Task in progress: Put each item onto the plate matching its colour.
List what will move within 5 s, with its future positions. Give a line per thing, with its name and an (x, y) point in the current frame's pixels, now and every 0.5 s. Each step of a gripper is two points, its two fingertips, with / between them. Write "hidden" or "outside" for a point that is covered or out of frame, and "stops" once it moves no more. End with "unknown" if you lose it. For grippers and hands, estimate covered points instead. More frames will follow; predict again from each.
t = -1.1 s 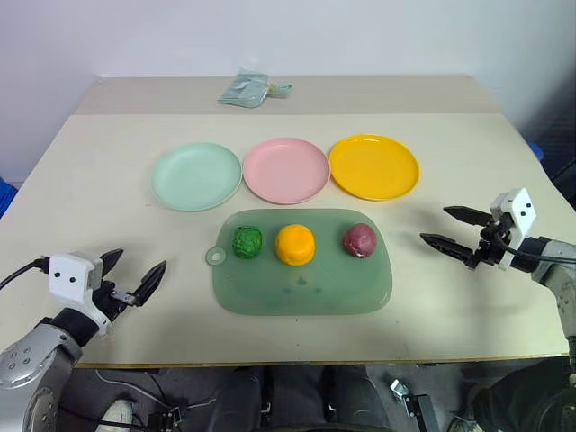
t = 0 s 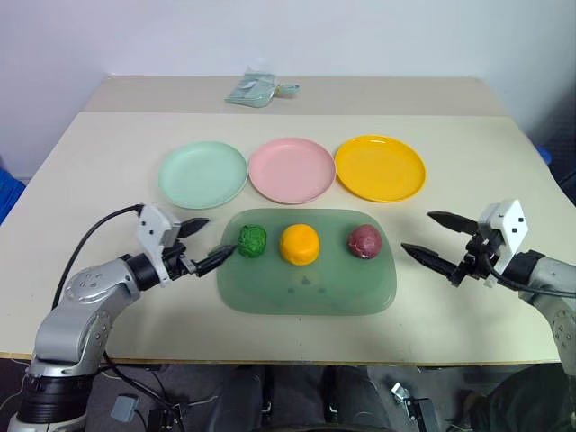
green dough ball: (252, 240) (241, 228) (184, 168) (189, 180) (186, 183) (185, 184) stops
yellow dough ball: (300, 244) (300, 244) (301, 244) (299, 244) (292, 239) (285, 232) (278, 226) (299, 196) (346, 165) (366, 172) (367, 172)
dark pink dough ball: (364, 241) (365, 241) (366, 241) (364, 240) hidden hidden hidden hidden (358, 239) (354, 234) (345, 222)
left gripper: (210, 220)/(237, 245) (233, 211)/(254, 238) (173, 161)/(203, 168) (180, 167)/(214, 174) (182, 192)/(215, 208) (191, 222)/(220, 246) (201, 253)/(225, 283) (208, 245)/(233, 277) (224, 237)/(249, 270) (237, 235)/(262, 269) (234, 236)/(259, 269)
right gripper: (400, 244)/(427, 213) (375, 259)/(399, 224) (345, 245)/(368, 209) (315, 248)/(336, 209) (291, 249)/(310, 211) (275, 242)/(295, 208) (259, 236)/(280, 206) (287, 196)/(300, 180) (330, 157)/(352, 143) (343, 170)/(370, 156) (336, 209)/(355, 189)

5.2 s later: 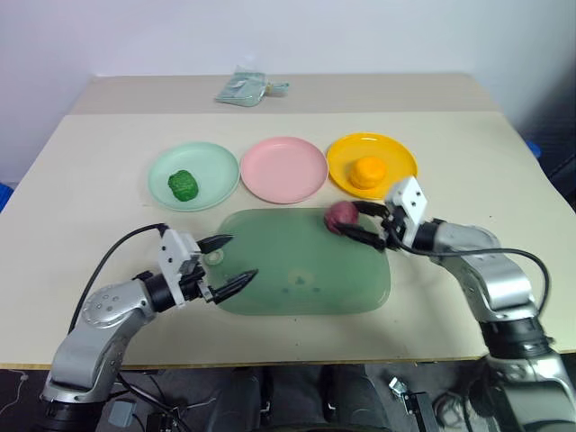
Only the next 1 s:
dark pink dough ball: (341, 218) (286, 183) (275, 182)
left gripper: (233, 236)/(258, 269) (205, 230)/(237, 255) (135, 218)/(176, 235)
right gripper: (333, 225)/(348, 203) (293, 178)/(318, 154) (378, 219)/(403, 192)

